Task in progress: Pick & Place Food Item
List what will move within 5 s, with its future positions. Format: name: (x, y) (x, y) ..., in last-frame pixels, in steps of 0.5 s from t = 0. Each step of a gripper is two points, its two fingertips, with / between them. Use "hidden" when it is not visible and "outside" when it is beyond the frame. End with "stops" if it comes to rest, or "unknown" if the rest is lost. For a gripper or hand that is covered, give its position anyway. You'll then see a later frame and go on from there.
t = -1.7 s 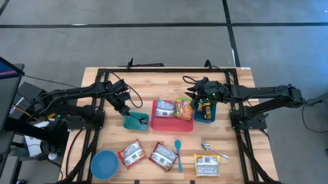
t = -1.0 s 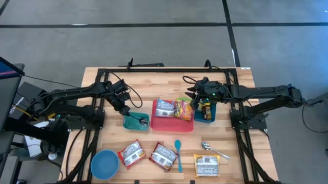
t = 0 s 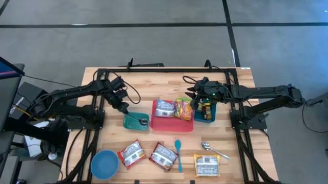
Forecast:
robot's left gripper: (126, 112)/(128, 113) (125, 107)/(127, 108) (131, 97)/(133, 99) (146, 83)/(147, 86) (153, 93)/(152, 98) (153, 110)/(150, 115) (152, 114)/(149, 119) stops
robot's right gripper: (185, 92)/(187, 89) (185, 93)/(187, 89) (185, 93)/(187, 89) (185, 93)/(187, 89) (185, 93)/(187, 90) (187, 105)/(189, 102) (198, 123)/(200, 120) (203, 131)/(204, 128) (206, 138)/(207, 134) (206, 143)/(207, 139) (207, 146)/(208, 144)

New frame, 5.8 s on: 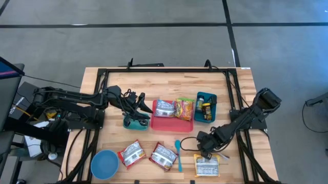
silver spoon: (215, 151) (211, 146) (207, 141) (207, 141) (207, 141) (207, 141) (207, 141) (207, 140) stops
robot's right gripper: (207, 145)/(207, 145) (203, 138)/(203, 138) (201, 134)/(201, 134) (205, 139)/(205, 139) (206, 140)/(206, 140) (206, 140)/(208, 137) (205, 141)/(208, 137) (207, 140)/(209, 137) (208, 139)/(210, 137) (210, 137)/(210, 136) (210, 137)/(210, 137)

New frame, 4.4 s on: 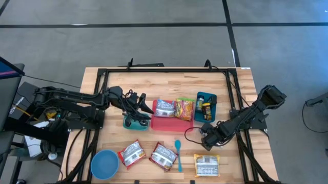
silver spoon: (209, 137) (209, 137) (209, 137) (209, 137) (207, 137) (201, 134) (196, 126) (192, 108) (186, 91) (178, 78) (172, 68)
robot's left gripper: (154, 113)/(151, 118) (154, 113)/(151, 118) (154, 113)/(151, 118) (154, 113)/(151, 118) (154, 113)/(151, 118) (154, 113)/(151, 118) (155, 110)/(153, 115) (156, 102)/(155, 107) (153, 90)/(155, 95) (152, 93)/(154, 98) (151, 91)/(153, 96)
robot's right gripper: (210, 137)/(210, 136) (210, 137)/(210, 136) (210, 137)/(210, 136) (210, 137)/(210, 136) (206, 137)/(206, 137) (201, 133)/(201, 133) (192, 124)/(192, 124) (188, 106)/(188, 106) (188, 86)/(188, 86) (171, 82)/(171, 82) (172, 67)/(172, 67)

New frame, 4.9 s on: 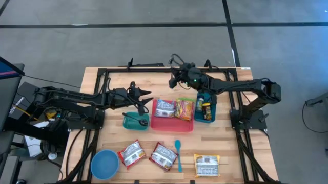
silver spoon: (172, 68) (171, 66) (170, 66) (169, 66) (169, 67) (169, 67) (169, 68) (168, 68) (167, 70) (165, 71) (165, 72)
robot's left gripper: (152, 92)/(154, 97) (151, 84)/(154, 88) (157, 82)/(160, 87) (159, 81)/(163, 85) (159, 79)/(163, 84) (160, 79)/(163, 83) (160, 78)/(163, 83) (160, 78)/(163, 82) (160, 79)/(163, 82) stops

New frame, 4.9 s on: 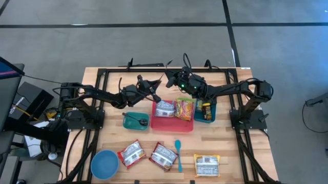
silver spoon: (165, 72) (166, 73) (167, 73) (166, 72) (165, 71) (165, 71) (162, 70) (153, 71) (148, 90) (141, 105) (133, 117)
robot's left gripper: (161, 81)/(162, 82) (161, 81)/(161, 81) (161, 82)/(161, 82) (160, 80)/(160, 80) (160, 79)/(160, 79) (159, 79)/(160, 79) (157, 78)/(157, 78) (147, 80)/(147, 80) (137, 96)/(138, 96) (129, 110)/(129, 110) (121, 119)/(121, 119)
robot's right gripper: (165, 69)/(165, 69) (165, 69)/(165, 69) (164, 70)/(165, 69) (163, 71)/(164, 70) (162, 74)/(165, 72) (166, 76)/(169, 74) (173, 86)/(176, 82) (174, 93)/(175, 90) stops

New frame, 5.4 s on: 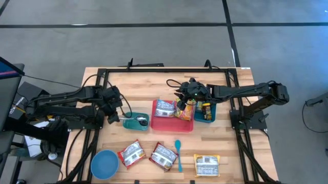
robot's left gripper: (119, 121)/(119, 121) (119, 126)/(119, 126) (120, 123)/(120, 123) (121, 123)/(121, 123) (121, 123)/(121, 123) (121, 123)/(121, 123) (120, 122)/(121, 123) (120, 121)/(121, 122) (119, 121)/(121, 122) (119, 117)/(120, 118) (120, 113)/(121, 114)

